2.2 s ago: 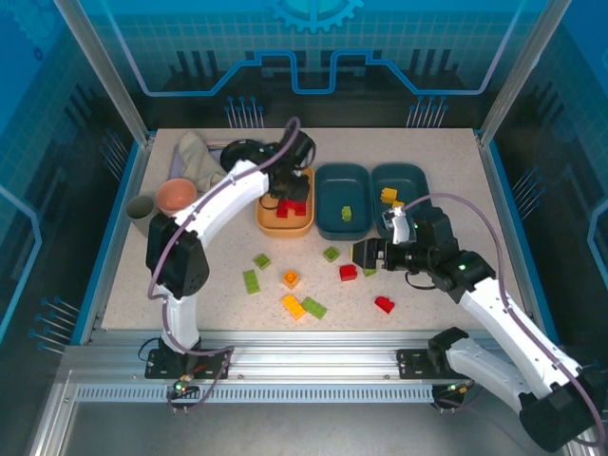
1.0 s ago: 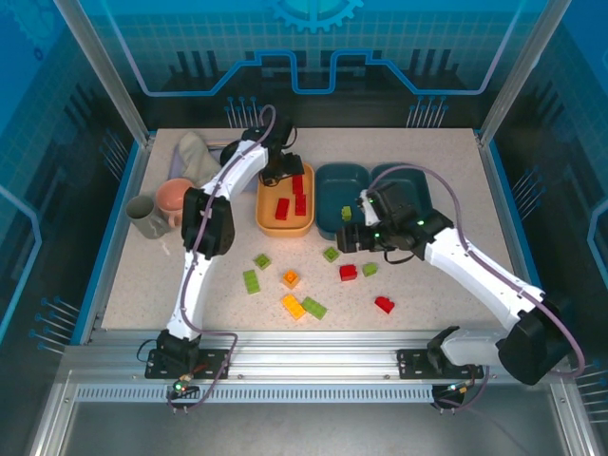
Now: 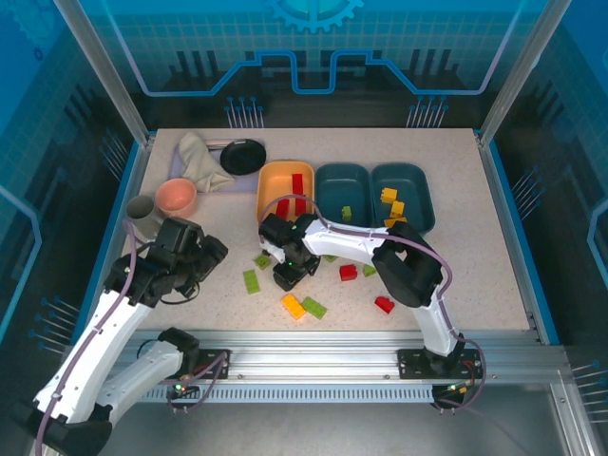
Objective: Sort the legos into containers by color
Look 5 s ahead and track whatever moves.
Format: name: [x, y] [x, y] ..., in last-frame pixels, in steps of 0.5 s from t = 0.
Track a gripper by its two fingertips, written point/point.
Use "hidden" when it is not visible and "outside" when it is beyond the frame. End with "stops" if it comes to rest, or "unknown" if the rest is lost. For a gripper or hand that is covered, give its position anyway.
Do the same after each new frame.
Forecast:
small yellow square brick: hidden hidden [409, 199] [407, 192] [405, 184] stops
robot's left gripper: [198, 276]/[220, 253] [246, 258]/[270, 242] [298, 240]/[323, 231] [299, 241]/[325, 233] [301, 249]/[327, 243] [331, 263]/[358, 259] [332, 275]/[355, 273] [334, 261]/[342, 261] [290, 201]/[303, 197] [322, 256]/[350, 253] [326, 266]/[351, 266]
robot's right gripper: [287, 285]/[297, 275] [321, 234]/[330, 229] [403, 199]/[412, 200] [400, 179]/[410, 181] [393, 174]/[412, 179] [377, 223]/[402, 224] [387, 258]/[412, 260] [385, 259]/[409, 260] [356, 256]/[378, 254] [364, 261]/[387, 259] [368, 263]/[392, 261]

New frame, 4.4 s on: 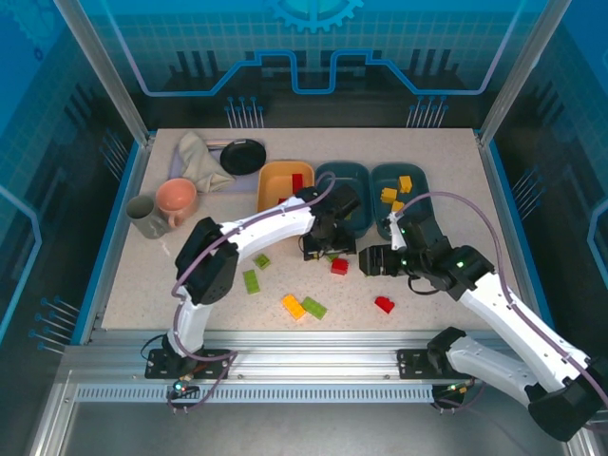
chunky red brick: [339, 266] [339, 266] [336, 267] [324, 255] [305, 224] [286, 193] [282, 187] [282, 187] [282, 187] [282, 187] hidden
rounded green brick: [370, 269] [370, 269] [370, 269] [370, 269] [370, 269] [370, 269] [371, 270] hidden [345, 197] stops
long green brick: [251, 281] [251, 281] [251, 281] [251, 281] [251, 281] [251, 281] [251, 281] [251, 281] [251, 281] [251, 281] [260, 271]
robot's left gripper: [318, 258]/[346, 254] [324, 264]/[349, 264] [331, 269]/[345, 270] [322, 254]/[337, 254] [268, 182]/[281, 177] [271, 188]/[287, 182] [274, 187]/[295, 179] [278, 207]/[302, 198] [267, 261]/[291, 253] [255, 280]/[279, 270] [237, 287]/[260, 278]
robot's right gripper: [362, 259]/[385, 256] [368, 263]/[391, 261] [369, 262]/[392, 262] [366, 261]/[389, 260] [349, 252]/[371, 251] [353, 264]/[377, 262] [361, 270]/[377, 268] [366, 266]/[376, 264] [342, 198]/[351, 197] [333, 197]/[352, 196] [324, 211]/[346, 206]

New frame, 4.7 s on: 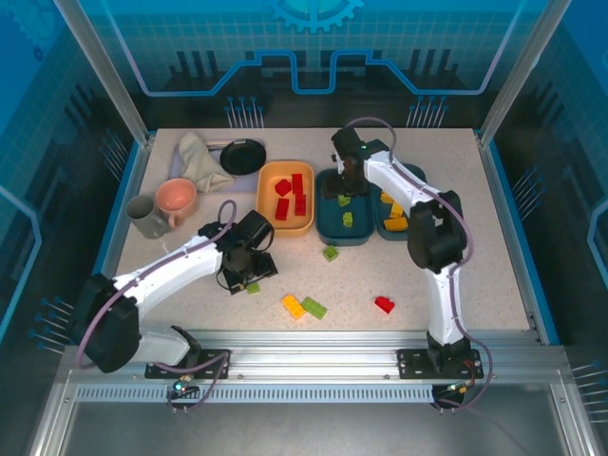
long green brick: [251, 281] [265, 264] [280, 247] [295, 230] [333, 217] [332, 221] hidden hidden hidden [333, 215] [333, 215]
green square brick: [331, 254] [331, 254] [331, 254] [331, 254] [331, 254] [331, 254] hidden hidden hidden hidden [355, 219]
robot's left gripper: [245, 286]/[269, 275] [240, 289]/[259, 283] [244, 286]/[255, 283] [286, 230]/[298, 228] [327, 216]/[338, 215] [325, 214]/[346, 212] [278, 215]/[303, 205] [244, 265]/[268, 252] [242, 269]/[265, 255] [260, 271]/[283, 260] [264, 272]/[287, 262]
robot's right gripper: [330, 196]/[351, 194] [331, 231]/[353, 227] [338, 240]/[360, 238] [353, 224]/[375, 225] [372, 213]/[394, 219] [373, 233]/[396, 236] [338, 271]/[362, 262] [326, 265]/[346, 255] [323, 255]/[331, 252] [343, 211]/[352, 209] [350, 216]/[359, 213]

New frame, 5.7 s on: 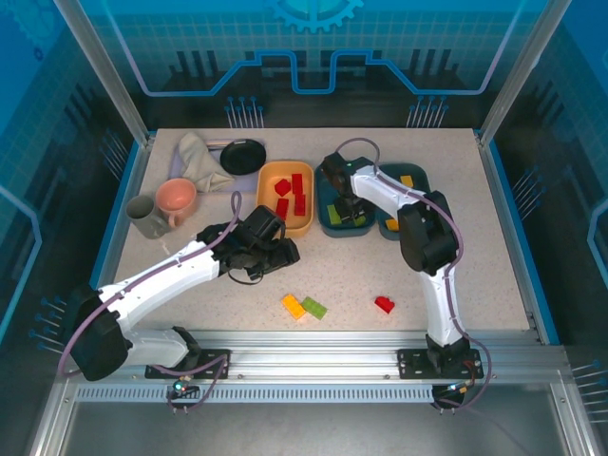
red stepped brick: [384, 304] [384, 304] [385, 304] [386, 304] [387, 304] [356, 258] [298, 219] [272, 206] [269, 208] stops
robot's left gripper: [269, 268]/[292, 258] [298, 263]/[323, 259] [349, 286]/[376, 278] [373, 314]/[395, 298] [384, 310]/[389, 306] [352, 260]/[357, 256] [273, 207]/[279, 205] [268, 205]/[274, 204] [264, 196]/[281, 194] [192, 219]/[215, 203] [188, 271]/[209, 252]
robot's right gripper: [351, 218]/[365, 213] [348, 199]/[366, 193] [387, 229]/[414, 224] [399, 260]/[424, 252] [403, 266]/[428, 259] [398, 254]/[423, 247] [353, 231]/[375, 229] [326, 224]/[346, 224] [304, 272]/[322, 258] [287, 312]/[300, 294] [290, 312]/[298, 302]

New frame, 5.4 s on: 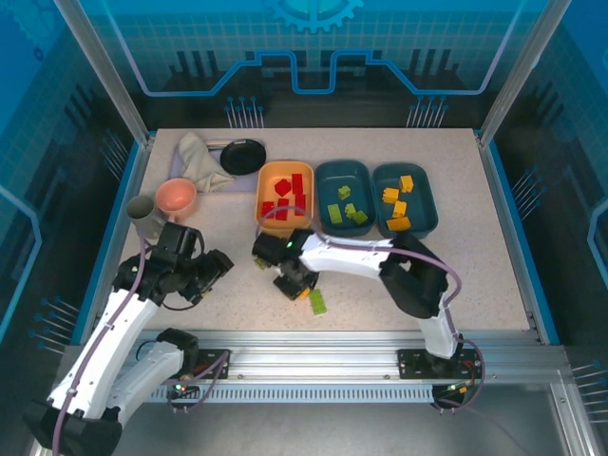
long yellow brick: [301, 290] [349, 255] [396, 219] [413, 208] hidden hidden hidden hidden [412, 210] stops
green square brick: [261, 261] [261, 261] [261, 261] [261, 261] [261, 262] [261, 263] [278, 240] [316, 200] [333, 194] [335, 199] [335, 199]
robot's left gripper: [210, 287]/[228, 268] [237, 279]/[258, 264] [243, 263]/[266, 252] [246, 264]/[269, 252] [248, 269]/[265, 257] [252, 269]/[267, 259] [267, 254]/[277, 248] [319, 194]/[328, 190] [327, 196]/[338, 193] [323, 190]/[344, 184] [237, 218]/[259, 203]
robot's right gripper: [294, 291]/[301, 283] [395, 199]/[405, 198] [408, 204]/[418, 202] [405, 206]/[425, 203] [386, 188]/[408, 186] [365, 220]/[387, 215] [356, 229]/[377, 225] [350, 262]/[368, 258] [356, 273]/[375, 268] [339, 301]/[360, 289] [307, 304]/[327, 290]

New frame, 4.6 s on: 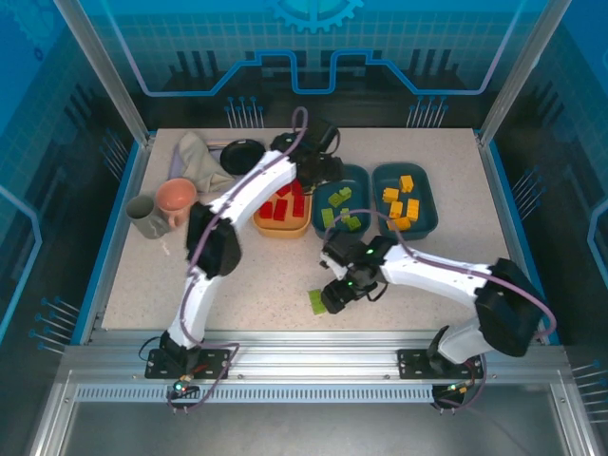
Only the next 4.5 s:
small yellow square brick: [407, 183] [407, 183] [407, 183] [407, 183] [407, 183] [407, 183] hidden [407, 183] [408, 176] [409, 171]
long yellow brick: [412, 210] [412, 210] [412, 210] [412, 210] [412, 210] [412, 210] hidden [412, 210] [411, 201] [410, 195]
long green brick: [317, 302] [317, 302] [324, 273] [330, 243] [347, 206] [352, 204] stops
teal container: [405, 201] [405, 201] [405, 201] [405, 201] [405, 201] [405, 201] [405, 201] [405, 201] [404, 191] [403, 183]
robot's left gripper: [315, 185]/[337, 178] [227, 244]/[250, 230] [217, 288]/[238, 273] [235, 284]/[255, 271] [261, 249]/[280, 237] [264, 238]/[284, 226] [226, 221]/[260, 211] [190, 250]/[225, 251] [197, 218]/[228, 215] [194, 219]/[226, 216]
robot's right gripper: [332, 305]/[353, 291] [305, 305]/[324, 292] [314, 303]/[323, 298] [319, 254]/[328, 251] [346, 195]/[354, 193] [345, 197]/[363, 194] [366, 186]/[405, 182] [407, 242]/[442, 239] [398, 219]/[430, 216] [394, 215]/[426, 212]

